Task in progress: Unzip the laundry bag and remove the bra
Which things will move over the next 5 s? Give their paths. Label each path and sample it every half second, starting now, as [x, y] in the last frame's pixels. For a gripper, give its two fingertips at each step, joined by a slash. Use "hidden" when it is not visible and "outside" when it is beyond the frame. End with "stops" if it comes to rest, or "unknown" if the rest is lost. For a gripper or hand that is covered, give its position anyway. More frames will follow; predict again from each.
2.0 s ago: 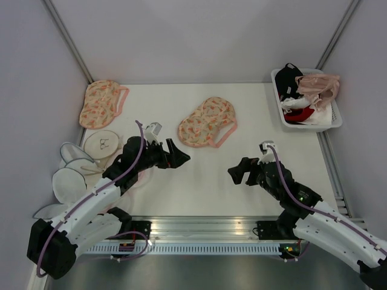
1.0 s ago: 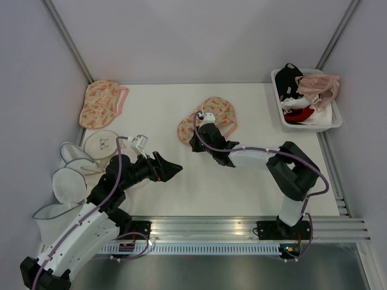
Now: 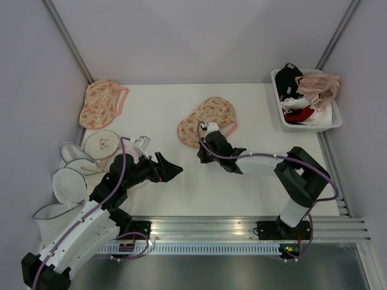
peach floral laundry bag: [208, 123] [208, 123] [206, 132] [219, 151] [223, 157] [224, 158] [224, 159] [225, 159] [226, 159] [223, 157] [219, 157]
robot's left gripper: [169, 167]/[182, 168] [167, 166]/[179, 168] [166, 167]/[178, 168] [173, 169]/[187, 167] [194, 171]/[205, 170] [202, 166]/[213, 163] [191, 161]/[204, 156] [180, 160]/[192, 155] [167, 164]/[178, 159] [165, 169]/[175, 164] [164, 171]/[174, 166]
robot's right gripper: [198, 154]/[198, 154] [186, 125]/[186, 125] [193, 149]/[193, 149] [220, 176]/[220, 176] [223, 178]/[223, 178] [225, 181]/[225, 181] [225, 181]/[225, 181] [215, 175]/[224, 170] [211, 160]/[211, 160] [212, 150]/[212, 150] [196, 156]/[196, 156]

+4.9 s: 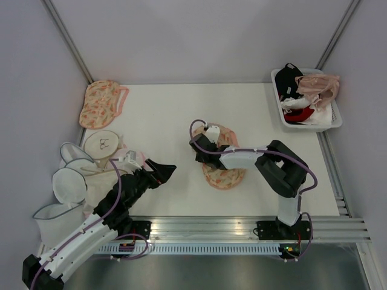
peach floral laundry bag: [220, 155] [209, 171] [213, 169] [213, 169] [216, 168] [217, 159] [175, 124] [184, 152] [186, 155] stops
robot's left gripper: [164, 171]/[175, 166] [163, 172]/[173, 166] [166, 174]/[179, 169] [173, 175]/[187, 173] [188, 173]/[189, 173] [198, 157]/[198, 157] [183, 122]/[183, 122] [206, 168]/[206, 168] [190, 158]/[208, 162] [178, 180]/[188, 170] [174, 174]/[182, 161]
robot's right gripper: [201, 154]/[201, 154] [195, 178]/[195, 178] [211, 183]/[211, 183] [211, 177]/[211, 177] [216, 183]/[216, 183] [223, 177]/[223, 177] [241, 167]/[241, 167] [245, 169]/[245, 169] [245, 170]/[245, 170] [244, 170]/[244, 170] [242, 173]/[242, 173]

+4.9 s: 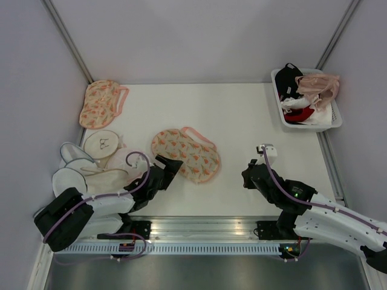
peach floral laundry bag: [186, 155] [191, 151] [195, 148] [201, 149] [201, 151] [200, 153] [200, 153] [209, 151] [214, 154] [209, 159] [204, 161]
robot's left gripper: [173, 175]/[181, 161] [189, 168]/[191, 163] [198, 158]/[198, 158] [202, 160]/[202, 160] [203, 162]/[203, 162] [203, 165]/[203, 165] [199, 163]/[199, 163] [206, 161]/[206, 161] [201, 162]/[208, 159] [180, 177]/[188, 170] [179, 192]/[186, 180]
robot's right gripper: [242, 173]/[242, 173] [237, 177]/[237, 177] [222, 185]/[227, 184] [210, 183]/[216, 180] [211, 177]/[214, 176] [216, 177]/[216, 177] [225, 179]/[225, 179] [240, 175]/[240, 175] [243, 174]/[243, 174] [221, 188]/[221, 188] [193, 196]/[193, 196]

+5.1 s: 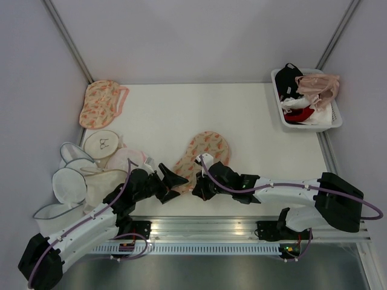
peach floral laundry bag: [203, 161] [204, 149] [203, 154] [202, 154] [210, 150] [219, 145] [229, 150] [221, 156] [215, 161] [211, 162] [206, 157]
robot's left gripper: [179, 192]/[187, 181] [179, 188]/[187, 175] [182, 182]/[188, 169] [184, 172]/[184, 172] [186, 171]/[186, 171] [196, 153]/[196, 153] [190, 151]/[201, 144] [187, 168]/[199, 158] [200, 175]/[211, 164] [207, 167]/[207, 167] [200, 160]/[200, 160]
robot's right gripper: [193, 192]/[193, 192] [195, 178]/[195, 178] [190, 186]/[190, 186] [196, 186]/[196, 186] [222, 170]/[222, 170] [238, 161]/[238, 161] [245, 161]/[245, 161] [219, 174]/[219, 174] [209, 179]/[209, 179] [209, 179]/[209, 179] [215, 183]/[215, 183]

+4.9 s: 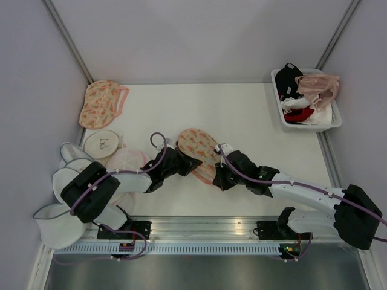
peach floral laundry bag: [206, 157] [209, 151] [211, 145] [205, 147] [203, 149] [203, 148] [202, 148] [202, 151] stops
robot's left gripper: [201, 161]/[201, 161] [199, 161]/[199, 161] [199, 153]/[210, 147] [183, 164]/[194, 155] [190, 179]/[194, 174] [192, 172]/[192, 172] [190, 172]/[190, 172] [188, 175]/[193, 171] [174, 173]/[183, 165] [160, 177]/[169, 169] [157, 179]/[165, 169]
robot's right gripper: [214, 183]/[214, 183] [237, 177]/[237, 177] [237, 173]/[237, 173] [208, 183]/[208, 183] [198, 185]/[198, 185] [203, 185]/[203, 185] [227, 178]/[227, 178] [240, 170]/[240, 170] [221, 161]/[227, 159] [182, 161]/[191, 156] [182, 166]/[186, 164]

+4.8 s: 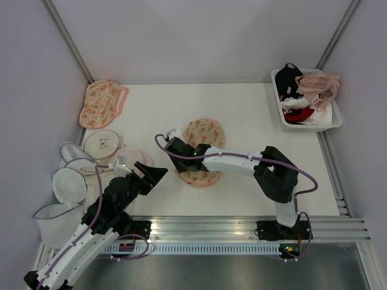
peach floral laundry bag: [201, 152] [201, 152] [201, 152] [202, 151] [202, 151] [204, 151] [206, 151] [206, 151] [206, 151] [207, 151] [214, 148]
robot's left gripper: [158, 178]/[166, 169] [157, 179]/[165, 170] [157, 179]/[165, 170] [156, 180]/[164, 171] [156, 181]/[164, 171] [155, 180]/[163, 171] [157, 178]/[166, 168] [175, 170]/[187, 165] [182, 164]/[194, 159] [193, 159]/[193, 159] [221, 141]/[221, 141]
robot's right gripper: [180, 165]/[186, 162] [185, 165]/[185, 165] [186, 167]/[186, 167] [186, 168]/[189, 166] [188, 166]/[188, 166] [194, 158]/[194, 158] [196, 153]/[202, 151] [205, 152]/[210, 150] [216, 153]/[219, 152] [223, 154]/[223, 154] [234, 153]/[234, 153]

